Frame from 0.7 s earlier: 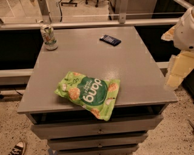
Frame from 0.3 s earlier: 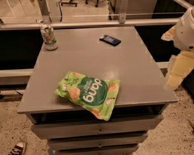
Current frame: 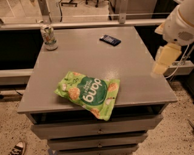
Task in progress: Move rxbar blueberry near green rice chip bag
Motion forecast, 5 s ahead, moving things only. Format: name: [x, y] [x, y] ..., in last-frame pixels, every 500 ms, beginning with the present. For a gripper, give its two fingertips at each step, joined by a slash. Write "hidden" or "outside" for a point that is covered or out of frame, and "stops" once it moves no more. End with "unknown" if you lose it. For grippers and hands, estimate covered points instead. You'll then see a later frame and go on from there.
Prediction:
dark blue rxbar blueberry bar: [110, 40] [110, 40] [110, 40] [110, 40] [110, 40] [110, 40] [110, 40] [107, 41] [105, 43] [104, 47] [107, 57]
robot gripper with yellow fingers: [155, 76]/[156, 31] [137, 64]/[143, 27] [125, 57]/[136, 27] [116, 53]/[130, 29] [108, 48]/[124, 31] [106, 47]/[120, 33] [104, 45]/[117, 35] [105, 44]/[109, 39] [104, 45]/[108, 39] [105, 49]/[107, 42] [109, 58]/[109, 51]

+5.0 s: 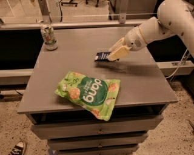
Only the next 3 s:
dark blue rxbar blueberry bar: [107, 57] [116, 61] [126, 64] [130, 69] [130, 73] [128, 74] [126, 75]
robot gripper with yellow fingers: [109, 58]/[109, 51] [119, 62]/[118, 54] [129, 66]/[127, 57] [134, 70]/[130, 61] [135, 74]/[130, 64] [135, 78]/[128, 65] [139, 86]/[124, 60]

